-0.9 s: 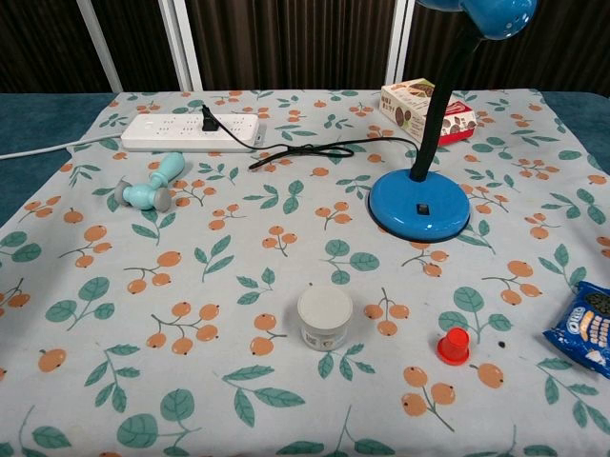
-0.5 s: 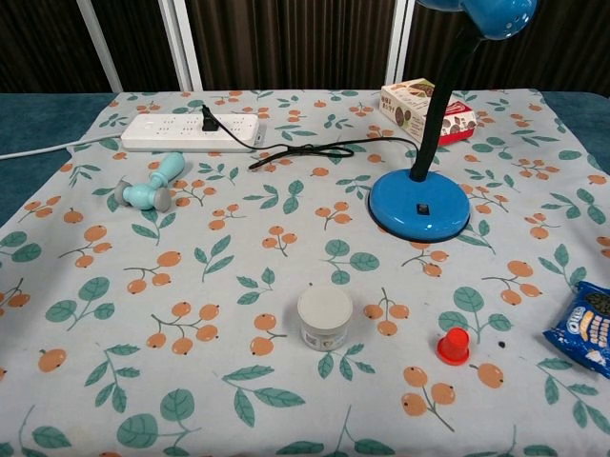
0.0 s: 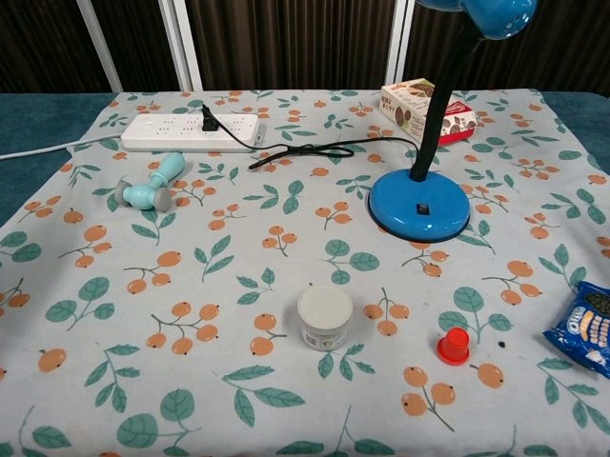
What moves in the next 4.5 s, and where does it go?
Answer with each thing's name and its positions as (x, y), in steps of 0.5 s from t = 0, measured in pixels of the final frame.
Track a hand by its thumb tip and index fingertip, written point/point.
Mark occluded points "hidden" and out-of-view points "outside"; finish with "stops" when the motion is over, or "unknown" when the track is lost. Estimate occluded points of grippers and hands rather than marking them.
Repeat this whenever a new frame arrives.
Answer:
robot hand: outside outside (518, 266)/(465, 189) (494, 269)/(444, 196) (476, 267)/(431, 198) (468, 269)/(422, 204) (467, 273)/(420, 209) (466, 270)/(420, 205) (485, 246)/(440, 177) (560, 217)/(506, 129)

